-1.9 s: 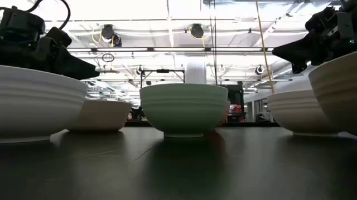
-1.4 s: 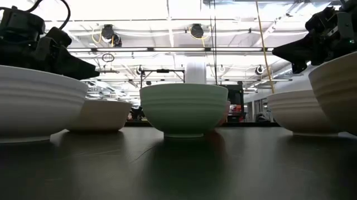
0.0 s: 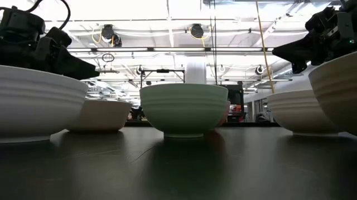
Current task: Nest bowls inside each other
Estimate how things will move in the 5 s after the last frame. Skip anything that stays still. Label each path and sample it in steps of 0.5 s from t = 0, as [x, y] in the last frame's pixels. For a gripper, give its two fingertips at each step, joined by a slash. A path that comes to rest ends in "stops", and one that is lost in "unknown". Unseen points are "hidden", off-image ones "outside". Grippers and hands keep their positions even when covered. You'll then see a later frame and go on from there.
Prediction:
left gripper: [95, 67]/[100, 73] [95, 67]/[100, 73] [95, 67]/[100, 73] [95, 67]/[100, 73] [95, 67]/[100, 73] [96, 62]/[100, 69] [97, 55]/[101, 64] [97, 49]/[102, 59] stops

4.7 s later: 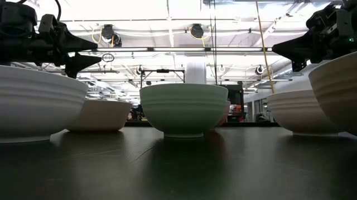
left gripper: [98, 46]/[102, 59] [98, 46]/[102, 59] [98, 40]/[102, 54] [96, 23]/[102, 40] [95, 7]/[103, 27] [96, 2]/[105, 23] [96, 1]/[106, 22] [97, 2]/[106, 23] [97, 5]/[107, 27] stops
right gripper: [273, 46]/[272, 50] [273, 44]/[272, 48] [273, 40]/[271, 46] [273, 35]/[269, 45] [273, 29]/[267, 44] [271, 35]/[265, 48] [270, 36]/[265, 50] [266, 46]/[265, 60] [265, 64]/[268, 72] [276, 65]/[279, 76] [283, 71]/[287, 84]

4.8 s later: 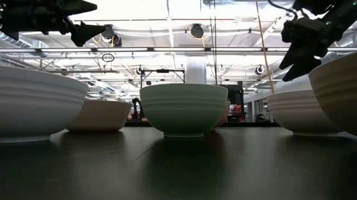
cream ribbed bowl: [313, 112] [313, 112] [313, 112] [313, 112] [313, 112] [313, 112] [313, 112] [313, 112] [312, 109] [308, 104] [306, 87]
right gripper: [279, 68]/[283, 81] [289, 77]/[292, 90] [299, 88]/[301, 99] [305, 97]/[308, 107] [307, 101]/[311, 111] [308, 104]/[312, 112] [310, 106]/[312, 110] [311, 106]/[312, 110] [308, 105]/[310, 108] [304, 102]/[306, 105] [301, 87]/[303, 89]

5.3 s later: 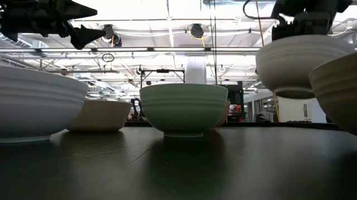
cream ribbed bowl: [305, 65] [301, 49] [287, 27] [270, 16] [254, 6] [241, 0] [231, 1] [212, 4] [194, 1] [187, 19] [187, 40]
right gripper: [300, 66]/[302, 68] [297, 49]/[299, 52] [284, 28]/[286, 31] [268, 17]/[271, 20] [254, 7]/[256, 8] [242, 0]/[244, 0] [232, 1]/[235, 2] [212, 5]/[214, 8] [193, 4]/[195, 6] [187, 21]/[189, 24] [186, 42]/[189, 44]

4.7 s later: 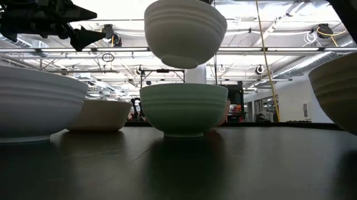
cream ribbed bowl: [185, 32] [187, 46] [190, 59] [189, 52] [189, 71] [191, 74] [189, 81] [188, 87] [184, 92] [176, 92] [175, 93]
green ribbed bowl: [184, 109] [184, 109] [184, 109] [184, 109] [184, 109] [184, 109] [185, 107] [186, 105] [184, 103] [175, 102] [174, 104]
right gripper: [186, 33]/[188, 36] [187, 47]/[189, 50] [188, 61]/[190, 63] [186, 51]/[189, 54] [186, 68]/[189, 71] [187, 73]/[190, 76] [187, 79]/[189, 82] [186, 86]/[188, 89] [183, 91]/[185, 93] [175, 89]/[179, 92] [174, 87]/[181, 93]

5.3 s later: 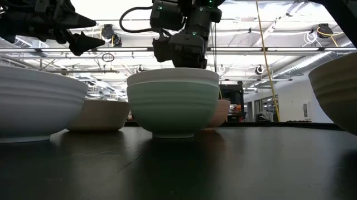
right gripper: [175, 85]/[184, 93] [166, 51]/[171, 51] [180, 7]/[190, 4] outside [237, 0]/[240, 0] [260, 0]/[264, 7] [269, 11]/[271, 18] [273, 24]/[273, 29] [275, 35]/[275, 38] [275, 42]/[275, 46] [276, 49]/[275, 53]

